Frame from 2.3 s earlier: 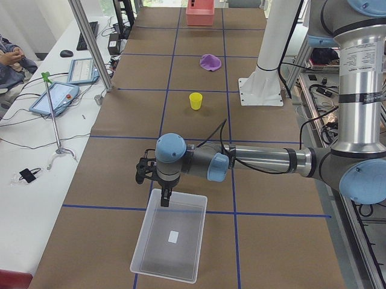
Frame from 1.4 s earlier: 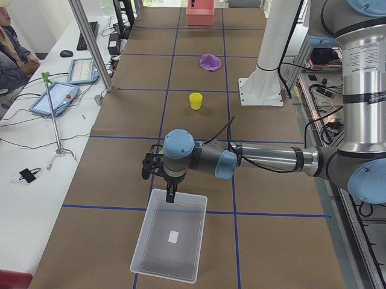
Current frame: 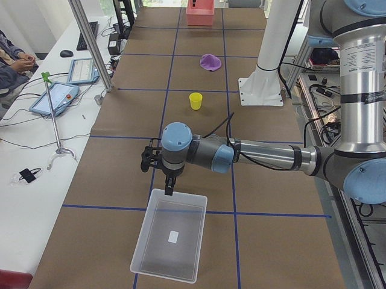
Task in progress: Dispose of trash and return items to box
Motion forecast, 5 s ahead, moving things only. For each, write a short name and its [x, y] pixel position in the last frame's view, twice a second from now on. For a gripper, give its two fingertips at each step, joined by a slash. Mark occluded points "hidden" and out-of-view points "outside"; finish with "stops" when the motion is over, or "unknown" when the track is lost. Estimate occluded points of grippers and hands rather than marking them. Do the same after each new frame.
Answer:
pale green bowl: hidden hidden [169, 159] [169, 159] [169, 159] [168, 158] [163, 155] [157, 161] [158, 199] [161, 230] [162, 237]
robot's left gripper: [169, 191]/[173, 171] [172, 181]/[175, 162] [166, 173]/[166, 157] [165, 169]/[164, 155] [169, 172]/[167, 158] [168, 169]/[168, 164] [169, 156]/[169, 156] [156, 166]/[156, 166] [155, 219]/[155, 218] [160, 254]/[160, 253] [164, 264]/[164, 263]

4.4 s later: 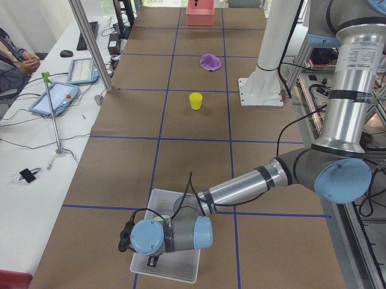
pale green bowl: [160, 228] [162, 235] [163, 242] [163, 247] [163, 249] [163, 252] stops
robot's left gripper: [159, 247]/[159, 246] [164, 263]/[164, 262] [163, 265]/[163, 264] [161, 263]/[161, 261] [145, 251]/[151, 229] [145, 196]/[149, 173] [169, 139]/[170, 122] [183, 115]/[181, 100] [196, 103]/[195, 91] [198, 107]/[197, 96] [198, 110]/[197, 100]
robot's right gripper: [196, 5]/outside [196, 6]/[195, 0] [196, 6]/[195, 1] [196, 7]/[195, 1] [196, 7]/[195, 2] [196, 7]/[195, 2] [196, 7]/[195, 2] [195, 15]/[197, 10] [198, 27]/[200, 22] [198, 33]/[201, 28] [199, 34]/[201, 29]

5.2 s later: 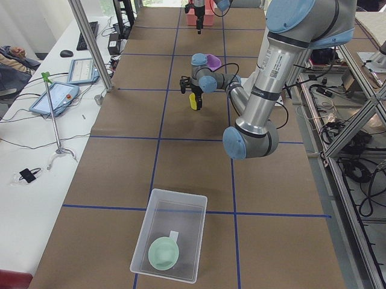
yellow cup: [195, 101] [191, 97] [186, 94] [182, 101] [180, 106] [178, 111] [174, 129] [170, 152] [165, 176] [163, 193] [164, 206]
purple cloth: [210, 62] [210, 62] [210, 62] [210, 62] [210, 62] [210, 62] [208, 49] [204, 28] [200, 7] [200, 3] [201, 8]
robot's left gripper: [198, 110]/[197, 102] [196, 104]/[196, 103] [188, 99]/[188, 99] [181, 111]/[181, 111] [179, 116]/[179, 116] [178, 119]/[178, 119] [174, 126]/[174, 126] [164, 160]/[164, 159] [160, 188]/[161, 187] [159, 202]/[160, 202] [161, 215]/[162, 215]
robot's right gripper: [199, 35]/[201, 29] [201, 38]/[202, 32] [204, 47]/[205, 41] [209, 56]/[211, 50] [207, 61]/[210, 55] [207, 60]/[208, 58] [205, 46]/[205, 46] [200, 13]/[200, 13] outside outside outside

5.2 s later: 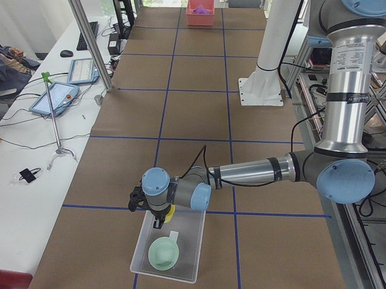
robot's left gripper: [163, 220]/[163, 219] [167, 221]/[167, 221] [169, 217]/[169, 217] [165, 214]/[168, 199] [157, 220]/[162, 199] [152, 189]/[156, 169] [165, 160]/[168, 142] [170, 169]/[175, 151] [170, 179]/[177, 161] [174, 191]/[181, 172] [175, 189]/[182, 170]
robot's right gripper: outside outside outside [186, 4]/outside [186, 9]/[187, 4] [187, 14]/[188, 9] [190, 15]/[190, 9] [191, 10]/[191, 4] [192, 9]/[192, 3] stops

